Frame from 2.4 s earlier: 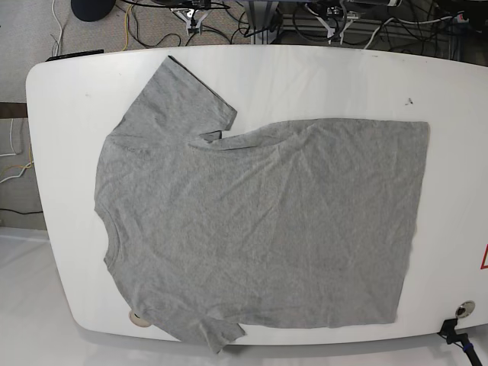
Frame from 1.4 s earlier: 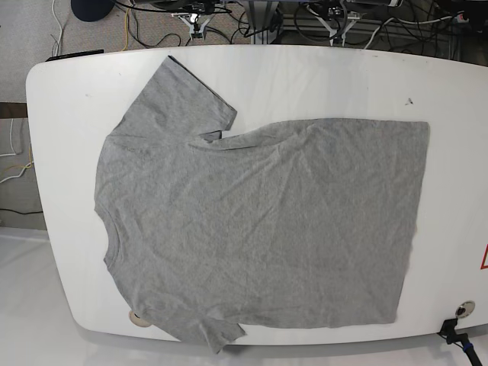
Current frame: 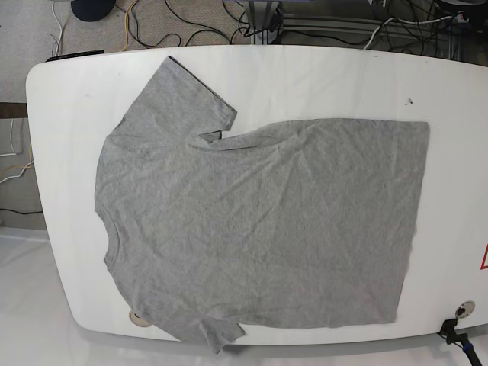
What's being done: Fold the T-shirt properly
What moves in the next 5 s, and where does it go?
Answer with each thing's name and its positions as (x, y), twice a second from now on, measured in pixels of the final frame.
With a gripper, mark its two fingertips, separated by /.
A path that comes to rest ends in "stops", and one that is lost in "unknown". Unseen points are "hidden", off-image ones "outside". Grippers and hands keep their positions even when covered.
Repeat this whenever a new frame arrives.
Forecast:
robot's left gripper: outside (382, 28)/(382, 28) (398, 53)/(397, 53) (394, 53)/(392, 53) (422, 88)/(411, 87) (426, 98)/(410, 96) (429, 98)/(412, 96) (433, 98)/(416, 96) (434, 109)/(416, 108) (439, 119)/(419, 118) (433, 112)/(416, 114)
robot's right gripper: outside outside (131, 27)/(131, 27) (126, 33)/(123, 33) (123, 87)/(120, 87) (146, 107)/(121, 112) (145, 100)/(121, 104) (147, 97)/(126, 100) (151, 111)/(149, 111) (146, 114)/(146, 114) (153, 107)/(153, 107)

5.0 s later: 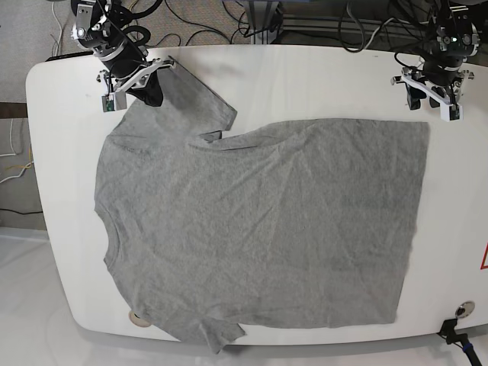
robot's left gripper: (433, 112)/(416, 114) (443, 124)/(425, 127) (462, 138)/(436, 139) (465, 141)/(440, 144) (465, 140)/(441, 143) (465, 140)/(440, 143) (465, 140)/(440, 143) (448, 132)/(426, 135) (434, 135)/(413, 140) (412, 144)/(392, 149) (405, 148)/(399, 150)
robot's right gripper: (153, 107)/(153, 107) (153, 109)/(152, 109) (145, 115)/(130, 112) (157, 78)/(145, 73) (166, 77)/(156, 72) (177, 98)/(166, 94) (172, 92)/(172, 92) stops

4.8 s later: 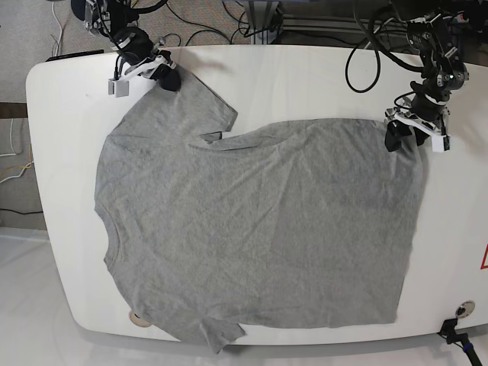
grey T-shirt: (252, 216) (252, 217) (254, 208) (258, 187) (260, 190) (261, 200) (262, 210) (264, 217) stops
robot's left gripper: (412, 144)/(392, 149) (399, 153)/(398, 153) (404, 132)/(403, 132) (406, 103)/(405, 103) (405, 104)/(404, 104) (412, 153)/(410, 153) (424, 187)/(423, 187) (423, 198)/(422, 198) (423, 206)/(422, 206) (417, 207)/(417, 207) (431, 205)/(417, 208)
robot's right gripper: (172, 92)/(172, 92) (172, 92)/(172, 92) (170, 94)/(170, 94) (164, 58)/(164, 58) (157, 77)/(156, 77) (155, 136)/(155, 136) (148, 178)/(148, 178) (161, 198)/(160, 198) (160, 213)/(159, 213) (157, 213)/(157, 213) (159, 225)/(152, 223)

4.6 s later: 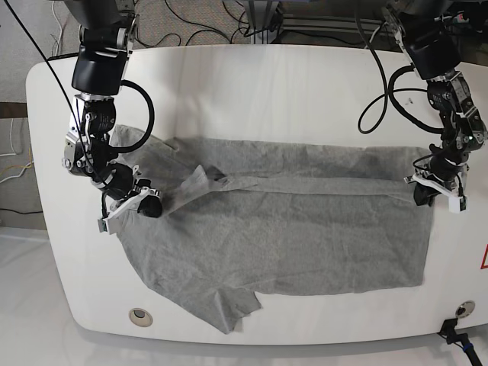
grey T-shirt: (265, 220) (265, 220) (265, 220) (265, 220) (264, 220) (262, 219) (263, 219) (265, 202) (265, 169) (266, 153) (266, 151)
robot's left gripper: (420, 206)/(419, 207) (435, 206)/(418, 209) (444, 192)/(423, 189) (441, 176)/(421, 174) (446, 161)/(427, 161) (445, 167)/(427, 168) (435, 161)/(425, 162) (427, 134)/(426, 134) (423, 92)/(422, 92) (427, 79)/(426, 78) (435, 81)/(422, 78)
robot's right gripper: (155, 217)/(155, 217) (160, 231)/(144, 228) (143, 188)/(112, 195) (122, 149)/(94, 152) (119, 145)/(106, 146) (115, 146)/(113, 146) (115, 146)/(113, 146) (116, 131)/(114, 131) (113, 81)/(112, 82) (111, 68)/(109, 68) (112, 69)/(108, 70)

